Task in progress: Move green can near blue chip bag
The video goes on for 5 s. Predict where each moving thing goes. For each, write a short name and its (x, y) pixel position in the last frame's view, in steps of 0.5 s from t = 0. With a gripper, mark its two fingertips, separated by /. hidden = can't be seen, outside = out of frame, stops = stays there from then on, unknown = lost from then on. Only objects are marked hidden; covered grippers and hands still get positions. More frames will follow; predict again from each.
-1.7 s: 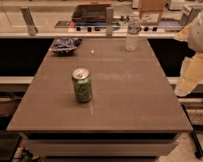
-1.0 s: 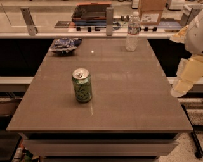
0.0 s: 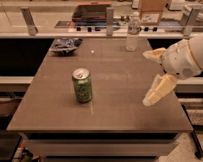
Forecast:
robot gripper: (143, 54)/(145, 103) (128, 60)/(128, 104) (115, 64)/(115, 105) (106, 66)/(104, 104) (100, 64)/(96, 103) (93, 63)/(88, 103) (88, 65)/(81, 103) (84, 67)/(77, 100) (82, 70)/(75, 96) (80, 72)/(73, 92) (79, 73)/(72, 90)

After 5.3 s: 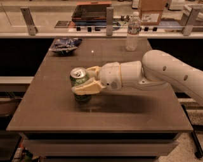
green soda can: (81, 84) (85, 71) (92, 54) (96, 43) (96, 41) (94, 32) (91, 27) (89, 29) (87, 31) (87, 35) (87, 37)
robot gripper: (79, 73)/(72, 90) (85, 60)/(76, 74) (93, 45)/(82, 56) (97, 34)/(86, 44) (96, 33)/(85, 42) (95, 24)/(84, 33) (91, 20)/(81, 27) (89, 21)/(80, 27) (87, 24)/(78, 30) (86, 28)/(78, 35) (86, 30)/(77, 37)

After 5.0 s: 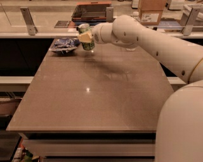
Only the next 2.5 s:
green soda can: (87, 37) (87, 39) (87, 40) (86, 40) (86, 40) (86, 43)
robot gripper: (86, 30)/(77, 37) (86, 32)/(77, 38) (86, 33)/(77, 39) (85, 33)/(76, 39) (85, 33)/(76, 39) (85, 31)/(72, 44)

